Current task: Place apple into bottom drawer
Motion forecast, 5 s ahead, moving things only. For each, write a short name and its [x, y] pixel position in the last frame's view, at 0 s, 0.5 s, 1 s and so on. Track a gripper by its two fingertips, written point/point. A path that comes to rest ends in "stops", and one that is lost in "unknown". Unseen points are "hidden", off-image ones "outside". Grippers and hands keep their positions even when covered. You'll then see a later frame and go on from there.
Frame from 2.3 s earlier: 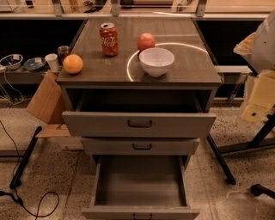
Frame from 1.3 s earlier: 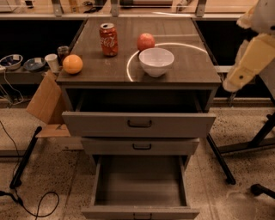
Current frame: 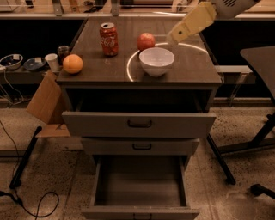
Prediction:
robot gripper: [169, 42]/[179, 9] [158, 41]/[178, 9] [152, 41]/[176, 9] [148, 39]/[175, 11] [145, 37]/[175, 13] [144, 35]/[176, 15] [145, 34]/[179, 18] [141, 34]/[180, 24] [139, 34]/[183, 33] [136, 33]/[180, 34] [132, 32]/[175, 36]

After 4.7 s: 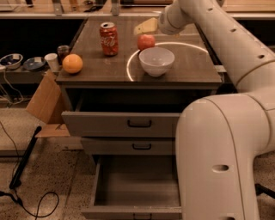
red apple: [146, 42] [146, 42] [146, 42] [146, 42] [146, 42] [146, 42] [146, 42] [146, 42] [144, 43] [148, 39] [153, 34]
robot gripper: [135, 33]/[179, 34] [130, 32]/[174, 36] [128, 34]/[172, 38] [125, 36]/[170, 39] [120, 36]/[165, 37] [119, 36]/[164, 39] [117, 37]/[162, 41] [123, 39]/[162, 43] [134, 42]/[156, 43] [137, 39]/[159, 39] [141, 33]/[163, 32]

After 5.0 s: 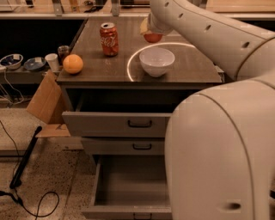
red apple: [153, 34] [156, 30] [158, 28] [165, 34] [167, 46] [168, 56] [168, 63] [164, 74] [160, 92] [158, 110] [152, 122]
robot gripper: [141, 33]/[163, 32] [144, 28]/[165, 26] [146, 26]/[165, 24] [153, 32]/[169, 27] [156, 46]/[167, 38] [157, 58]/[164, 49] [157, 66]/[164, 55] [152, 78]/[160, 67] [150, 96]/[157, 85] [147, 115]/[155, 104] [141, 126]/[150, 116]

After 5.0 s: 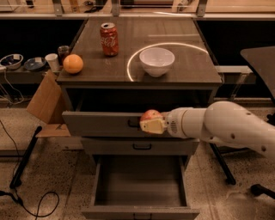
red apple: [152, 122] [147, 128] [143, 134] [144, 134] [144, 134] [139, 138] [136, 148] [140, 156] [144, 164] [146, 171] [144, 176]
robot gripper: [141, 126]/[150, 116] [136, 131]/[145, 122] [133, 137]/[140, 128] [134, 135]/[140, 129] [133, 134]/[139, 129] [129, 139]/[135, 134] [126, 148]/[132, 144] [131, 156]/[136, 152] [136, 163]/[141, 160] [139, 170]/[143, 167] [137, 174]/[142, 173]

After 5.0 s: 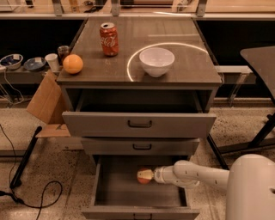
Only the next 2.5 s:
red apple: [144, 176] [141, 177] [138, 177] [138, 176] [139, 177] [134, 176]
robot gripper: [137, 174]/[142, 173] [134, 175]/[138, 175] [133, 174]/[136, 176] [132, 173]/[136, 175] [134, 174]/[137, 176] [132, 172]/[137, 174]

